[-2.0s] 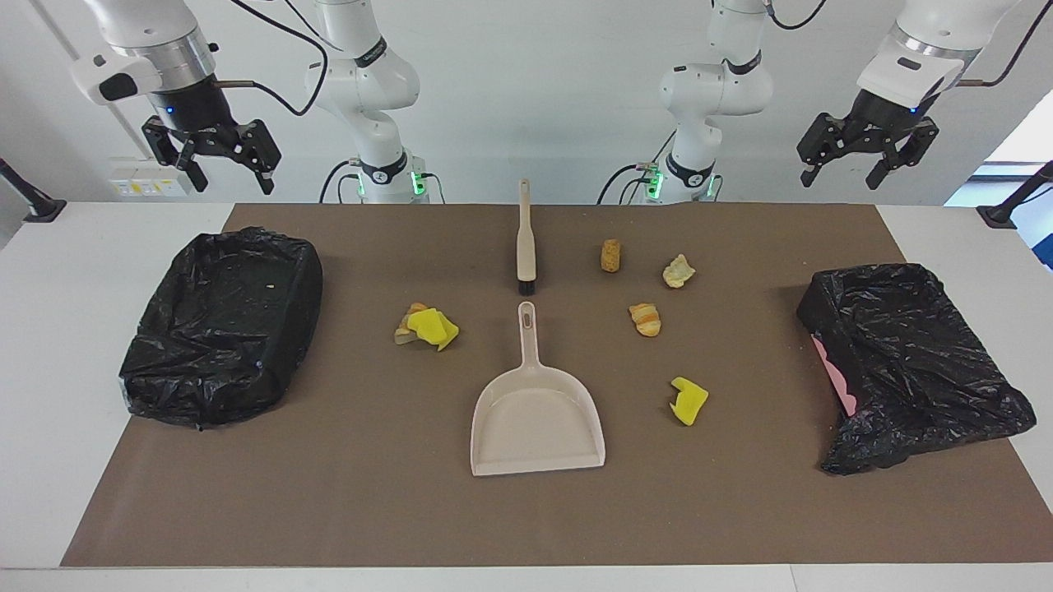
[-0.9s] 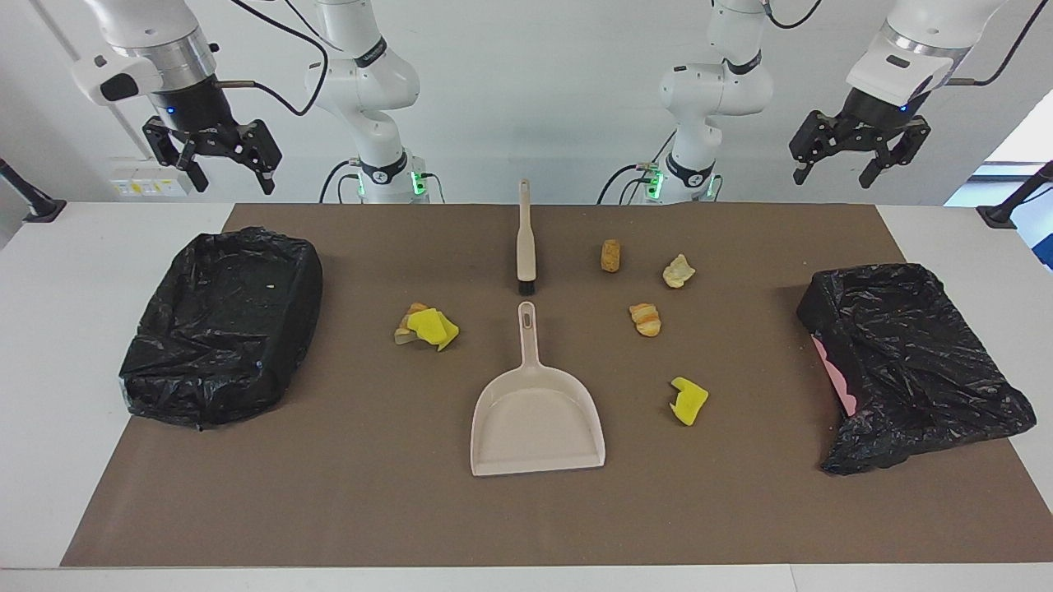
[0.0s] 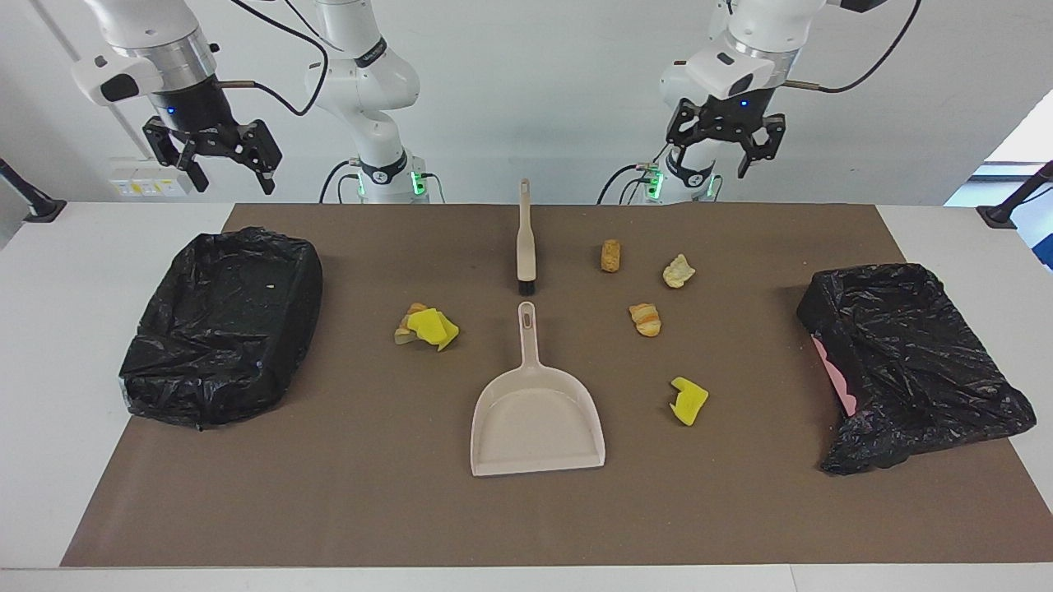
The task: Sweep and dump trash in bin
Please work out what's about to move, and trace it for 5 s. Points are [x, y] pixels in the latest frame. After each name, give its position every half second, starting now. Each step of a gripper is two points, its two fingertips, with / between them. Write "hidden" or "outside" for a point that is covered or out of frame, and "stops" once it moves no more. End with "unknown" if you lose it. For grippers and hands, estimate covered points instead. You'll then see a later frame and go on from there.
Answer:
beige hand brush: [525, 245] [525, 245] [525, 245] [525, 245] [525, 245] [523, 245] [517, 244] [539, 243] [575, 235] [598, 227] [617, 211]
robot's left gripper: [682, 164]/[739, 174] [575, 172]/[624, 178] [520, 183]/[563, 189] [503, 200]/[541, 205] [507, 200]/[543, 205] [506, 201]/[538, 205] [518, 208]/[529, 209] [541, 199]/[552, 199] [568, 191]/[579, 190] [577, 186]/[588, 182] [573, 183]/[581, 175]
robot's right gripper: [205, 188]/[267, 191] [205, 188]/[267, 191] [205, 188]/[267, 191] [206, 188]/[267, 190] [206, 187]/[267, 190] [206, 187]/[267, 189] [207, 187]/[268, 190] [239, 195]/[300, 196] [323, 252]/[381, 252] [419, 324]/[471, 323] [473, 335]/[523, 333]

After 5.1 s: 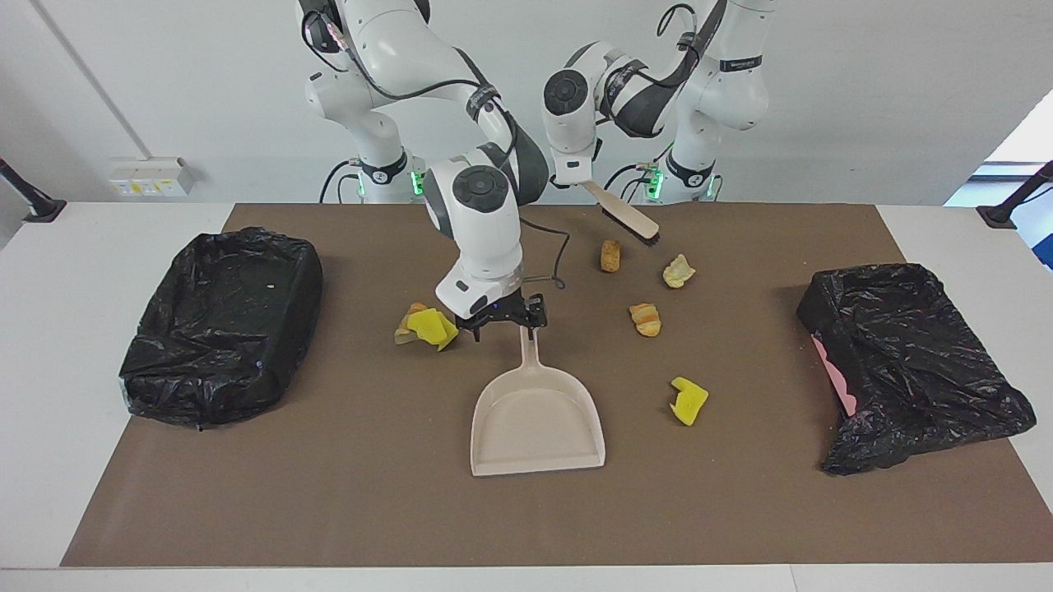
beige hand brush: [620, 209] [616, 207] [597, 209] [586, 218] [601, 241] [615, 267] [618, 262] [655, 256] [687, 254] [688, 254] [680, 270]
beige dustpan: [536, 408] [536, 408] [536, 408] [536, 408] [531, 411] [518, 410] [498, 388] [488, 361] [505, 333] [528, 308] [537, 306]
brown bread nugget: [610, 255] [610, 255] [610, 255] [610, 255] [615, 270] [622, 291] stops
robot's left gripper: [573, 183]/[581, 175] [560, 190]/[565, 180] [544, 201]/[546, 191] [537, 218]/[537, 208] [554, 250]/[552, 240] [576, 286]/[572, 276] [570, 269]/[569, 257] [606, 247]/[609, 236] [644, 234]/[650, 224] [647, 219]/[656, 211] [642, 241]/[651, 235]
robot's right gripper: [479, 338]/[528, 337] [489, 340]/[536, 339] [488, 340]/[535, 338] [497, 339]/[543, 336] [505, 340]/[533, 339] [501, 346]/[516, 342] [434, 327]/[448, 317] [405, 335]/[412, 321] [445, 316]/[448, 303] [466, 294]/[469, 282] [476, 292]/[479, 280]

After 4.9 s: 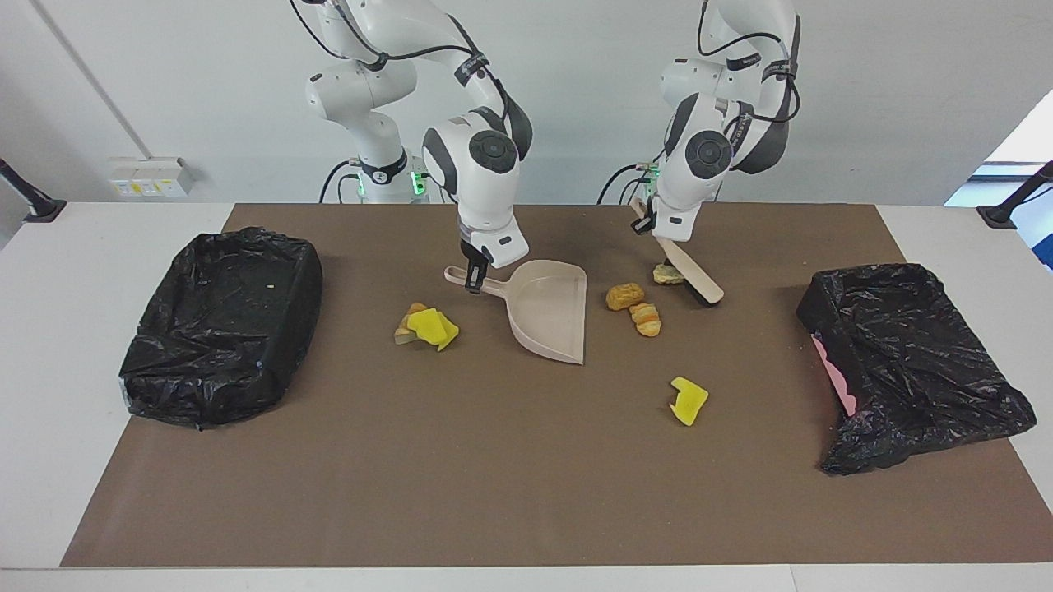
beige hand brush: [683, 263] [669, 284] [611, 283] [573, 284] [623, 296] [684, 340] [732, 381] [746, 397] [703, 374] [630, 331] [586, 297]
brown bread nugget: [624, 296] [620, 297] [578, 309] [548, 311] [548, 311] [548, 310] [546, 306] [546, 306] [546, 306] [545, 305] [525, 298]
pale bread scrap: [668, 273] [653, 282] [589, 288] [568, 288] [568, 288] [568, 288] [566, 285] stops
orange striped pastry piece: [645, 319] [642, 319] [604, 324] [581, 322] [579, 322] [579, 322] [579, 321] [579, 321] [579, 321] [577, 319] [554, 300]
yellow sponge scrap: [688, 400] [688, 400] [688, 400] [688, 400] [688, 400] [688, 400] [688, 400] [688, 400] [672, 391] [601, 347] [549, 323]
robot's left gripper: [644, 231]/[653, 225] [633, 251]/[643, 246] [581, 239]/[591, 237] [547, 232]/[559, 231] [594, 242]/[606, 241] [668, 286]/[681, 285] [722, 321]/[737, 322] [745, 342]/[759, 344] [714, 323]/[728, 327] [645, 280]/[657, 285] [590, 246]/[602, 249]

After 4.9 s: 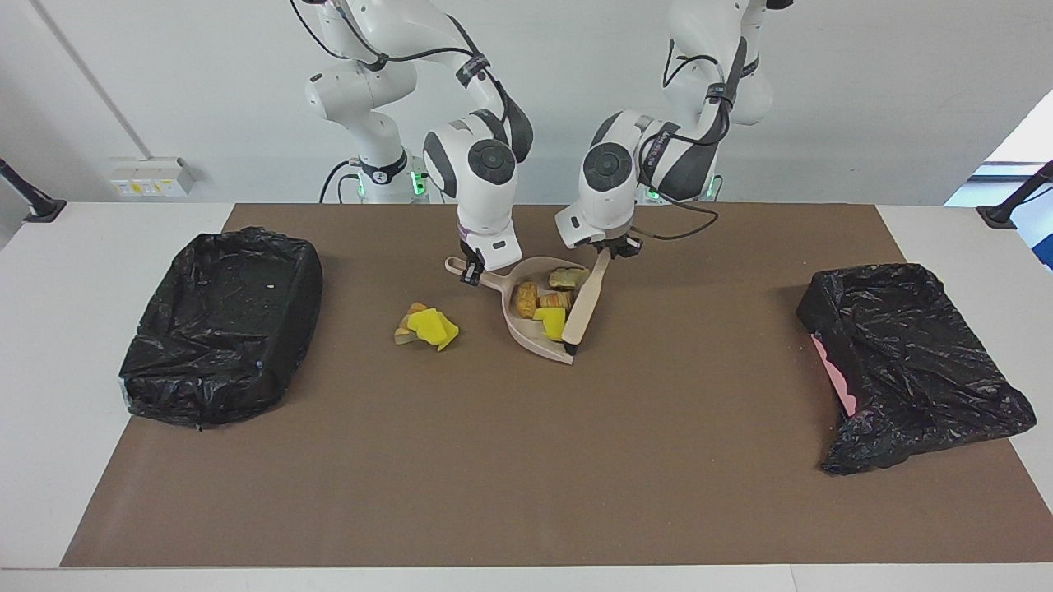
beige hand brush: [586, 299] [587, 292] [605, 291] [616, 290] [615, 286] [588, 264] [556, 236] stops
beige dustpan: [535, 304] [535, 304] [535, 304] [531, 303] [504, 301] [431, 290] [331, 275] [224, 263] [173, 270] [162, 280] [171, 283]
brown bread nugget: [526, 299] [522, 295] [522, 294] [519, 294] [492, 290] [418, 278] [320, 261] [215, 247] [165, 253] [165, 265] [199, 271]
pale bread scrap: [568, 278] [566, 278] [567, 278] [565, 277] [541, 273] [475, 260] [386, 247] [286, 239] [237, 249] [224, 258] [236, 273]
orange striped pastry piece: [555, 301] [553, 298] [553, 298] [550, 297] [524, 294] [455, 284] [361, 270] [257, 258] [206, 266] [204, 278] [250, 278]
yellow sponge scrap: [551, 322] [545, 324] [545, 324] [541, 323] [514, 321] [437, 312] [331, 298] [219, 284] [175, 291] [176, 302] [200, 306]
robot's left gripper: [600, 252]/[612, 256] [593, 243]/[605, 246] [597, 239]/[610, 239] [595, 248]/[607, 246] [595, 245]/[607, 243] [565, 229]/[577, 227] [538, 197]/[549, 196] [538, 199]/[549, 198] [529, 199]/[554, 197] [531, 215]/[571, 214] [589, 241]/[636, 243]
robot's right gripper: [473, 284]/[478, 272] [473, 284]/[478, 272] [473, 284]/[478, 272] [473, 284]/[478, 272] [443, 281]/[449, 268] [377, 268]/[384, 255] [250, 247]/[262, 234] [142, 223]/[156, 212] [63, 220]/[78, 209] [63, 243]/[75, 230] [77, 250]/[85, 236]

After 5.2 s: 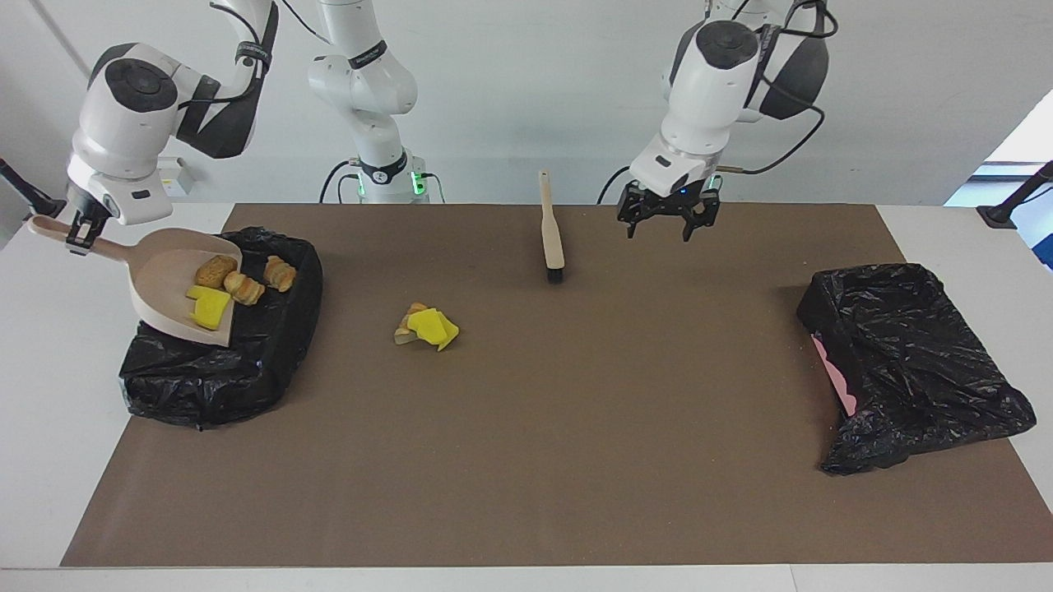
beige dustpan: [173, 281] [173, 277] [173, 268] [151, 257] [128, 248] [130, 239] [193, 235] [317, 280] [394, 319] [474, 359] [541, 396]
brown bread nugget: [216, 271] [228, 271] [248, 270] [241, 279] stops
pale bread scrap: [244, 288] [253, 290] [266, 294] stops
yellow sponge scrap: [209, 306] [210, 302] [211, 294] [191, 285] [189, 278] [196, 286] [188, 306] stops
robot's left gripper: [636, 233]/[687, 236] [733, 186]/[791, 192] [796, 176]/[857, 183] [801, 171]/[863, 181] stops
robot's right gripper: [78, 251]/[85, 237] [78, 251]/[85, 236] [77, 233]/[83, 218] [56, 219]/[63, 205] [34, 209]/[40, 194] [35, 203]/[39, 187] [114, 186]/[121, 172] [238, 220]/[252, 211] [347, 244]/[365, 240] [470, 283]/[488, 283] [547, 326]/[564, 327]

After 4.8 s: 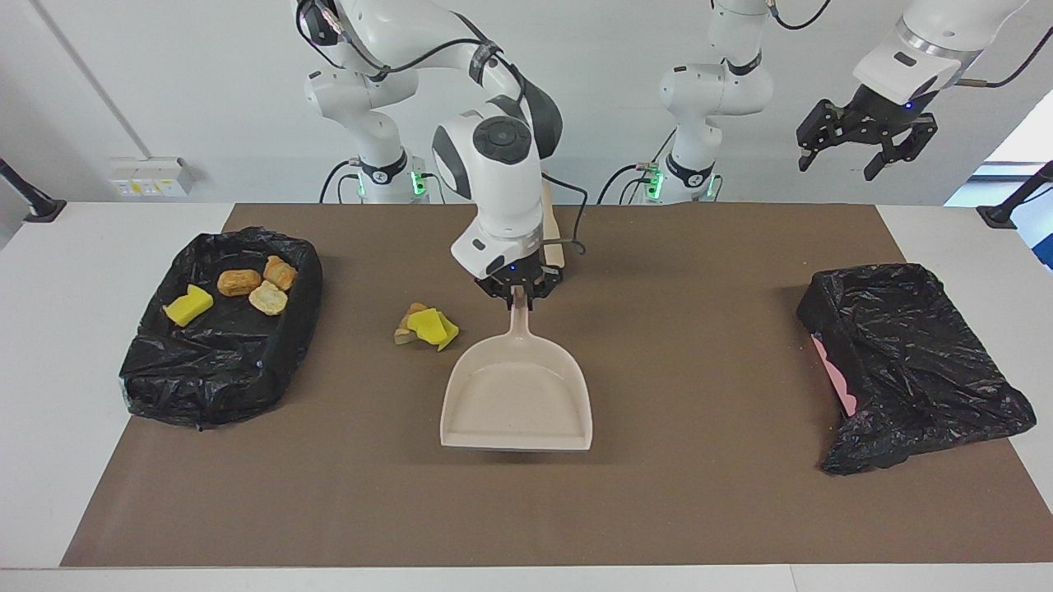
beige hand brush: [551, 233] hidden hidden [551, 233] [551, 233] [551, 233] [551, 233] [551, 233] [552, 233] [544, 237] [515, 247]
beige dustpan: [517, 385] [568, 408] [574, 408] stops
robot's left gripper: [806, 167]/[867, 174] [805, 167]/[866, 175] [800, 167]/[862, 175] [800, 185]/[863, 193] [732, 252]/[793, 260] [620, 323]/[673, 332] [562, 346]/[610, 351] [554, 342]/[600, 347] [556, 342]/[600, 346] [567, 345]/[587, 348] [580, 331]/[596, 334]
robot's right gripper: [514, 308]/[531, 309] [560, 336]/[576, 337] [566, 339]/[584, 339] [548, 314]/[597, 313] [526, 238]/[573, 237] [517, 210]/[558, 208] [527, 202]/[565, 199] [525, 198]/[561, 194] [537, 199]/[550, 197] [538, 201]/[549, 200] [501, 207]/[513, 207]

